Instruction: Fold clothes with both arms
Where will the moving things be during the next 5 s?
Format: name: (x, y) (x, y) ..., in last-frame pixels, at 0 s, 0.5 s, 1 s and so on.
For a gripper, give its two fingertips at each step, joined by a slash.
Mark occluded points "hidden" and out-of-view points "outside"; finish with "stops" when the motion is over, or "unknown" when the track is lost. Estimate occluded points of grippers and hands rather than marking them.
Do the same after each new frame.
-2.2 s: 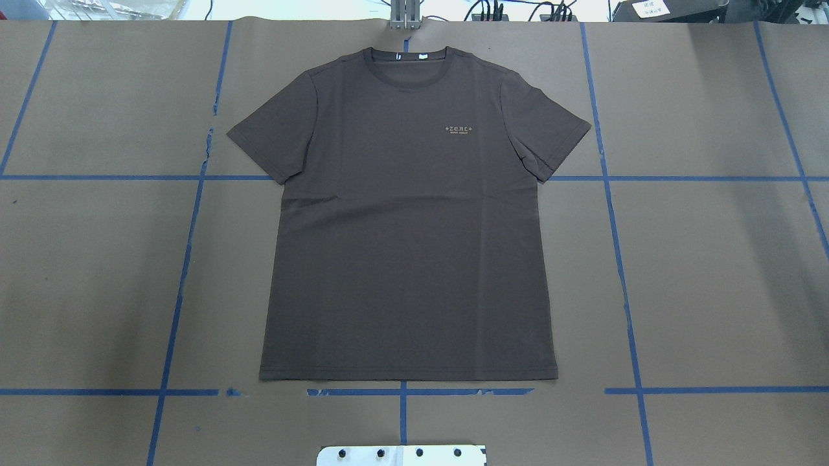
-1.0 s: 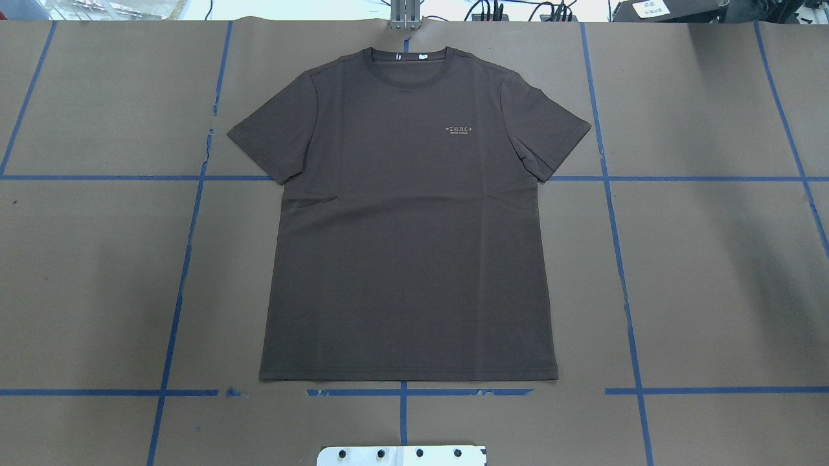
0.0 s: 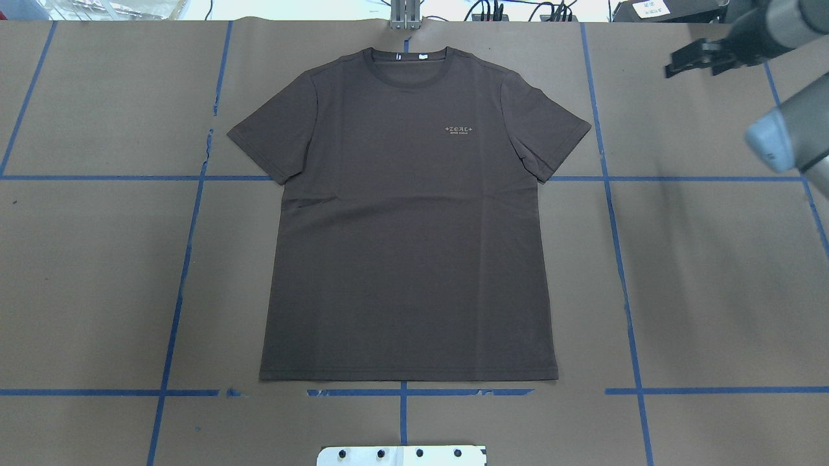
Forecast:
robot's right gripper: (670, 73)/(713, 70) (596, 85)/(632, 88) (576, 111)/(604, 112) (569, 120)/(597, 121) (565, 118)/(593, 119) (565, 120)/(592, 120) (566, 121)/(593, 122) (570, 120)/(579, 121) (545, 104)/(546, 104) (489, 111)/(490, 112) (462, 116)/(484, 120)

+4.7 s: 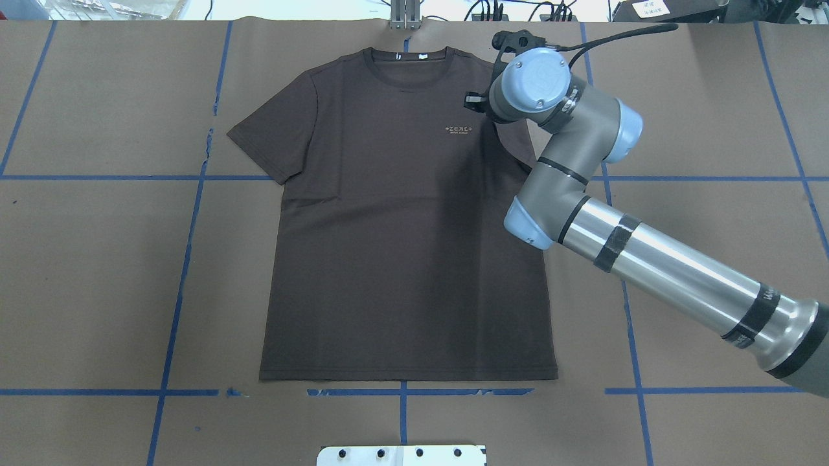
robot's left gripper: outside outside outside/(37, 83) (126, 94)/(160, 102) (199, 125)/(225, 124) (223, 135)/(245, 132) stops
robot's right gripper: (479, 116)/(481, 116) (461, 112)/(491, 116) (508, 81)/(553, 81) (580, 66)/(626, 62) (593, 68)/(638, 63) (595, 69)/(640, 64) stops

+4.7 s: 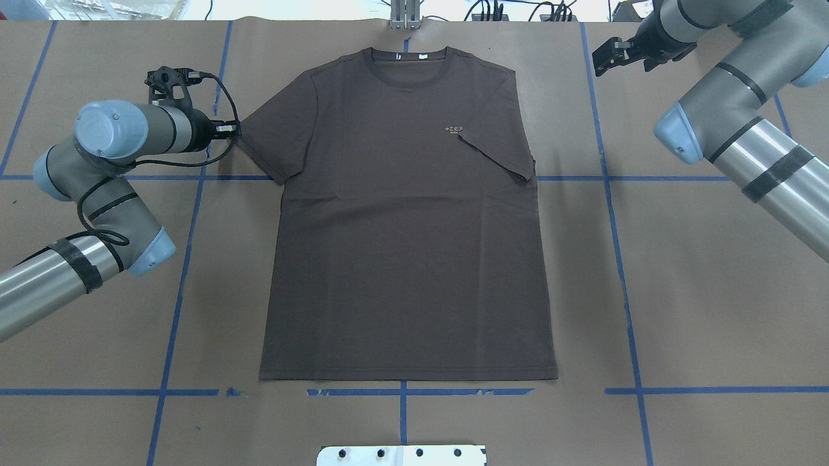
robot's left gripper: (228, 132)/(241, 131) (227, 133)/(241, 132) (236, 132)/(238, 132) (250, 124)/(251, 124) (291, 107)/(292, 106) (322, 107)/(323, 107) (322, 102)/(341, 101) (292, 134)/(338, 134) (299, 241)/(344, 243) (271, 342)/(316, 340) (273, 371)/(303, 368)
robot's right gripper: (598, 72)/(643, 67) (598, 72)/(644, 67) (599, 72)/(644, 67) (599, 72)/(644, 68) (598, 72)/(644, 68) (597, 72)/(642, 68) (594, 71)/(639, 67) (546, 111)/(592, 113) (519, 232)/(567, 237) (526, 304)/(573, 310) (526, 308)/(575, 314)

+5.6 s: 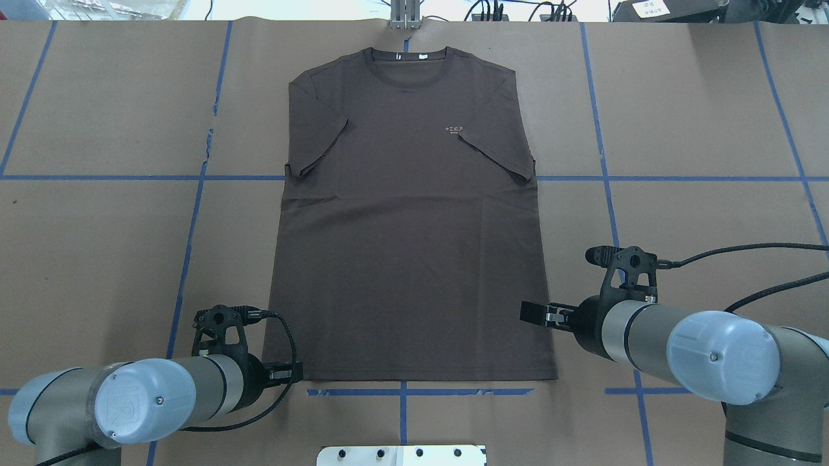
robot's left gripper: (265, 371)/(296, 369) (263, 371)/(294, 369) (258, 371)/(289, 369) (261, 371)/(287, 370) (268, 370)/(281, 370) (278, 369)/(279, 369) (282, 367)/(283, 367) (284, 366)/(285, 366) stops
robot's right gripper: (526, 307)/(575, 314) (526, 307)/(575, 314) (526, 307)/(575, 314) (526, 307)/(575, 314) (526, 307)/(575, 314) (531, 307)/(578, 314) (558, 312)/(577, 316) (554, 329)/(572, 332) (548, 354)/(568, 355) (545, 373)/(565, 374) (546, 380)/(566, 381)

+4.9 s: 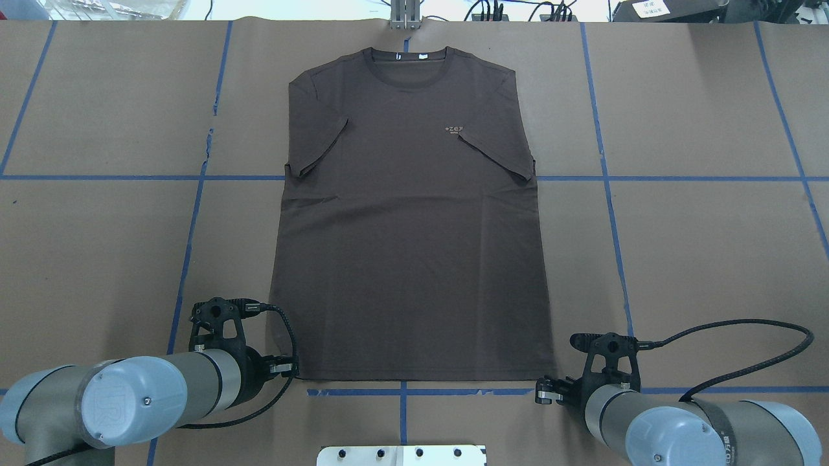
dark brown T-shirt: (408, 223) (408, 223) (409, 244) (409, 269) (406, 292) (405, 245) (402, 215) (400, 211) (401, 209) stops
robot's left gripper: (286, 361)/(286, 361) (286, 361)/(286, 361) (286, 361)/(286, 361) (276, 371)/(276, 371) (233, 407)/(234, 407) (236, 274)/(236, 274) (234, 175)/(235, 175) (259, 148)/(260, 148) (279, 139)/(280, 139) (280, 138)/(281, 138) (259, 150)/(291, 154)
robot's right gripper: (546, 380)/(566, 381) (549, 380)/(560, 381) (553, 378)/(553, 378) (569, 386)/(569, 386) (587, 398)/(587, 398) (587, 306)/(587, 306) (575, 190)/(575, 190) (537, 148)/(537, 148) (524, 145)/(524, 145) (525, 150)/(525, 150) (510, 141)/(540, 143)

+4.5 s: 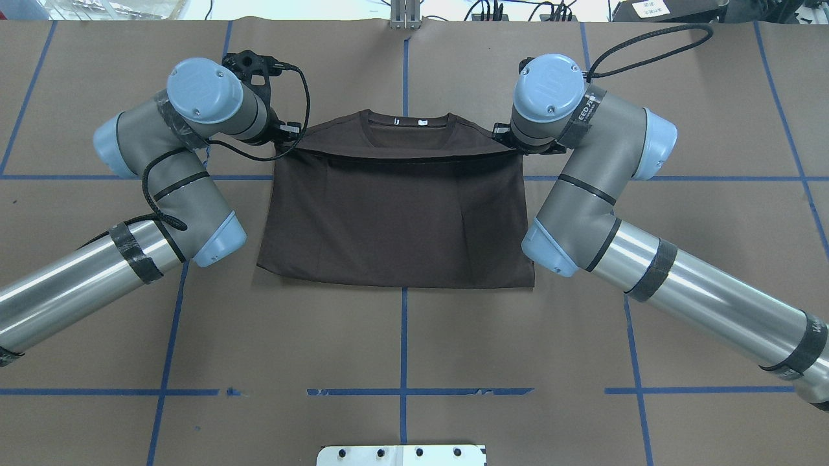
dark brown T-shirt: (398, 205) (398, 205) (398, 205) (398, 205) (394, 202) (381, 194) (360, 179) (337, 160) (328, 151) stops
robot's left gripper: (280, 138)/(281, 138) (257, 154)/(290, 158) (244, 235)/(287, 244) (263, 265)/(287, 269) (272, 264)/(272, 264) (229, 213)/(230, 213) (221, 140)/(222, 140) (215, 82)/(216, 82) (199, 76)/(221, 84) (182, 83)/(224, 99) (182, 84)/(224, 100)
robot's right gripper: (525, 149)/(525, 150) (509, 141)/(541, 143) (506, 140)/(554, 141) (507, 140)/(555, 142) (507, 140)/(555, 142) (507, 140)/(554, 142) (506, 139)/(554, 141) (506, 138)/(554, 140) (481, 139)/(527, 146) (423, 153)/(453, 160) (411, 163)/(437, 169)

